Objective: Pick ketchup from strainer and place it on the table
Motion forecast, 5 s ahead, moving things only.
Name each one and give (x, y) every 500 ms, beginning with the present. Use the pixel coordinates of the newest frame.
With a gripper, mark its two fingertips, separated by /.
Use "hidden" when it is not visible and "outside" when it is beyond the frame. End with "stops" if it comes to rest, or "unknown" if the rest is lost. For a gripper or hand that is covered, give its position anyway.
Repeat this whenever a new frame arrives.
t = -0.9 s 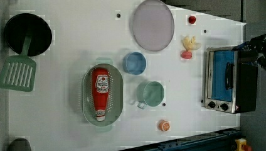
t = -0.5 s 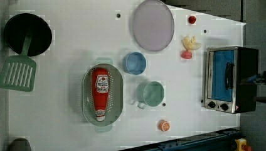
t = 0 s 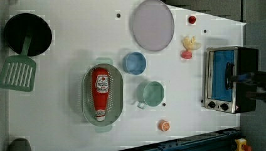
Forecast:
red ketchup bottle: (100, 92) (100, 92) (100, 92) (100, 92) (100, 92) (100, 92) (101, 89) (114, 83) (133, 76) (168, 65) (208, 55)
black robot gripper: (230, 78)/(246, 95) (167, 87)/(173, 88) (128, 104)/(133, 107) (105, 106)/(110, 108) (98, 99)/(103, 101) (93, 103)/(98, 103) (92, 96)/(98, 96) (104, 90)/(110, 92) (124, 83)/(130, 85) (160, 71)/(165, 73) (200, 58)/(206, 59)

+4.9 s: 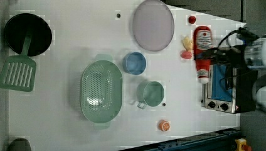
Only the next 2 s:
red ketchup bottle: (203, 53) (224, 62) (204, 69) (185, 77) (175, 80)
black robot gripper: (194, 56)/(200, 58) (217, 64)/(224, 64) (199, 69)/(205, 69) (182, 75)/(187, 75) (173, 78)/(177, 78)

